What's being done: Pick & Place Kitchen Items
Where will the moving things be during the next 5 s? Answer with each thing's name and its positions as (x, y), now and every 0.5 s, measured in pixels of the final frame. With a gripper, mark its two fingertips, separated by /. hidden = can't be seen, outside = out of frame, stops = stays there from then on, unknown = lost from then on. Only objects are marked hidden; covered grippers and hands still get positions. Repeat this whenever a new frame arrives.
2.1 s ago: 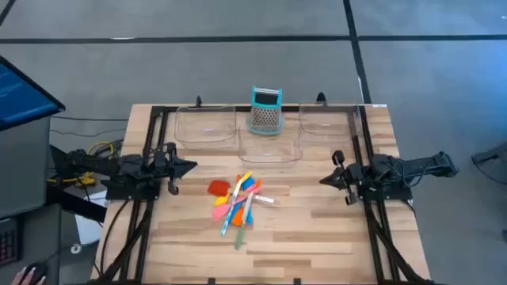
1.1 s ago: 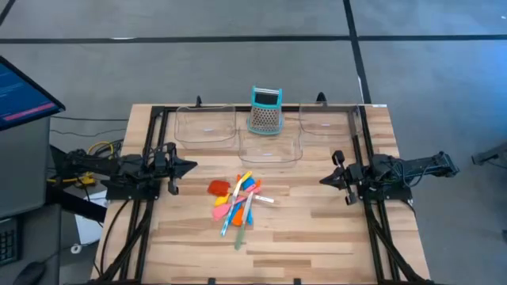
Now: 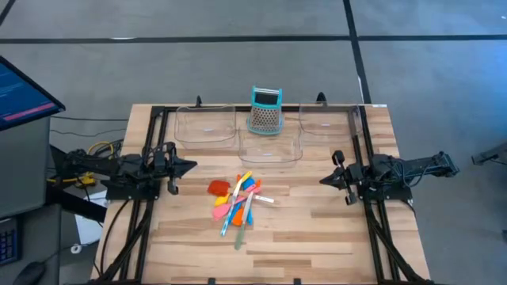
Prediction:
robot's left gripper: (197, 163)/(197, 163) (197, 163)/(197, 163) (197, 163)/(197, 163) (197, 163)/(197, 163) (192, 157)/(192, 157) (193, 158)/(193, 158) (226, 168)/(226, 168) (241, 192)/(241, 192) (252, 211)/(252, 211) (254, 204)/(254, 204) (263, 203)/(263, 203)

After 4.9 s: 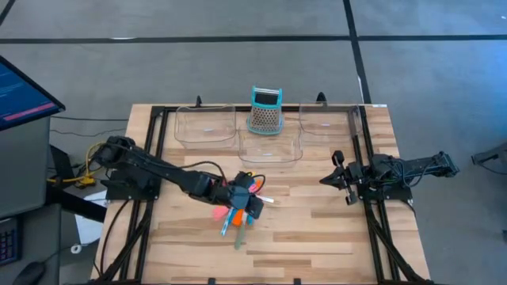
robot's left gripper: (262, 201)/(262, 201) (271, 219)/(271, 219) (253, 197)/(253, 197) (251, 207)/(251, 207) (253, 216)/(253, 216) (243, 239)/(243, 240) (277, 252)/(277, 252) (257, 249)/(257, 249) (240, 241)/(241, 241) (236, 240)/(240, 241) (236, 232)/(245, 234)

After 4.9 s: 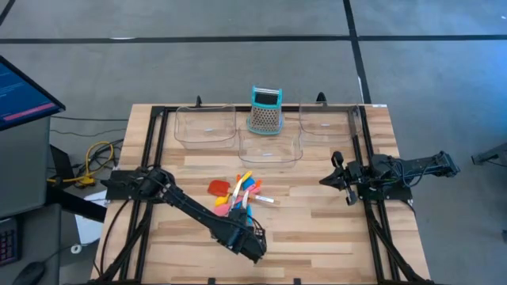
green-handled knife: (242, 222) (242, 222) (242, 222) (242, 222) (242, 222) (244, 220) (248, 205) (236, 177) (213, 149) (200, 131) (201, 129)
robot's left gripper: (238, 232)/(246, 233) (235, 230)/(243, 231) (238, 229)/(246, 230) (239, 229)/(244, 230) (241, 231)/(242, 232) (242, 233)/(243, 233) (250, 213)/(251, 214) (245, 176)/(246, 177) (215, 140)/(216, 141) (198, 124)/(198, 125) (197, 123)/(198, 124)
robot's right gripper: (320, 182)/(320, 182) (320, 182)/(320, 182) (320, 182)/(320, 182) (320, 182)/(320, 182) (320, 182)/(320, 182) (320, 182)/(320, 182) (320, 182)/(320, 182) (320, 182)/(320, 182) (318, 175)/(318, 175) (318, 167)/(318, 167) (318, 162)/(318, 162)

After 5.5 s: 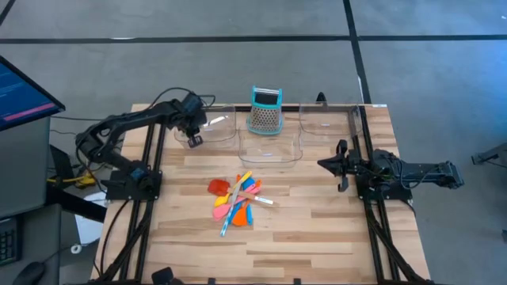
robot's left gripper: (197, 130)/(198, 131) (201, 131)/(201, 132) (200, 132)/(201, 133) (200, 130)/(202, 133) (201, 118)/(202, 119) (201, 113)/(201, 114) (226, 146)/(226, 146) (238, 172)/(239, 172) (256, 196)/(256, 196) (256, 202)/(256, 203) (243, 195)/(243, 195)

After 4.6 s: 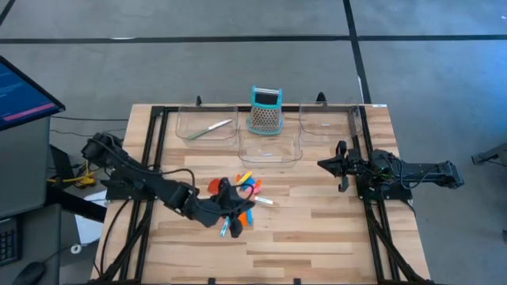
robot's left gripper: (255, 203)/(255, 203) (240, 198)/(240, 198) (251, 203)/(251, 203) (271, 214)/(271, 214) (249, 222)/(249, 222) (231, 218)/(231, 218) (225, 227)/(225, 228) (228, 235)/(228, 235) (232, 230)/(233, 230) (233, 225)/(237, 227) (224, 221)/(232, 224)

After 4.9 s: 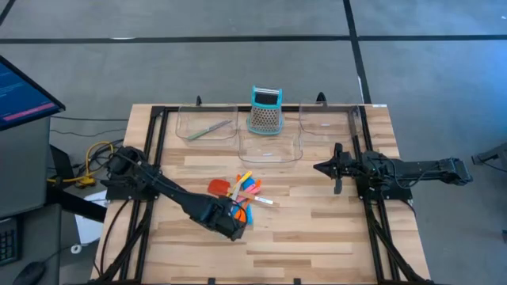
knife with blue patterned handle: (231, 210) (231, 209) (231, 208) (230, 207) (230, 208) (230, 208) (229, 196) (224, 167) (217, 135) (203, 117) (202, 116)
robot's left gripper: (224, 223)/(231, 226) (221, 222)/(228, 225) (222, 223)/(229, 226) (223, 222)/(227, 224) (225, 225)/(225, 225) (224, 224)/(224, 224) (227, 216)/(227, 216) (229, 189)/(229, 189) (214, 150)/(215, 150) (194, 122)/(194, 122) (189, 125)/(189, 125)

